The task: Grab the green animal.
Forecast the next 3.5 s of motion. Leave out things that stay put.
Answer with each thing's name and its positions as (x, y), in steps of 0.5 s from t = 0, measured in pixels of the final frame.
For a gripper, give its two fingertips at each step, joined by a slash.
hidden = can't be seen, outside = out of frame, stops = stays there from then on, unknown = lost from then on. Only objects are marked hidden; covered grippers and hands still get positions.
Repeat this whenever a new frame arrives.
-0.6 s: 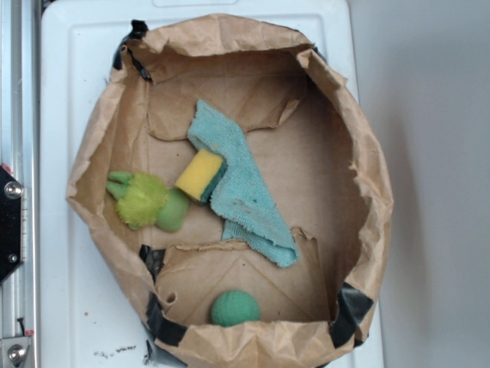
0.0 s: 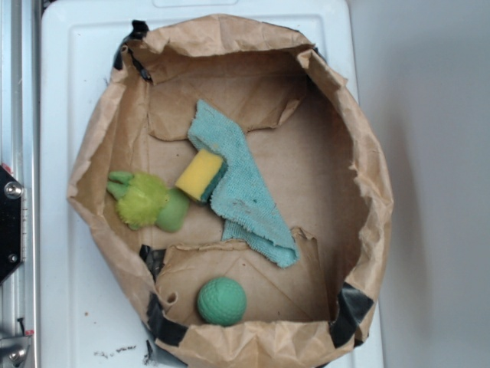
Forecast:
green plush animal: (149, 202) hidden hidden hidden hidden hidden hidden (139, 222)
yellow and green sponge: (201, 176) hidden hidden hidden hidden (208, 184) hidden hidden
robot's right gripper: outside (186, 155)/(202, 251) (223, 138)/(231, 223) (216, 150)/(218, 224) (207, 157)/(206, 225) (200, 168)/(199, 214) (194, 172)/(194, 218) (214, 157)/(218, 211)

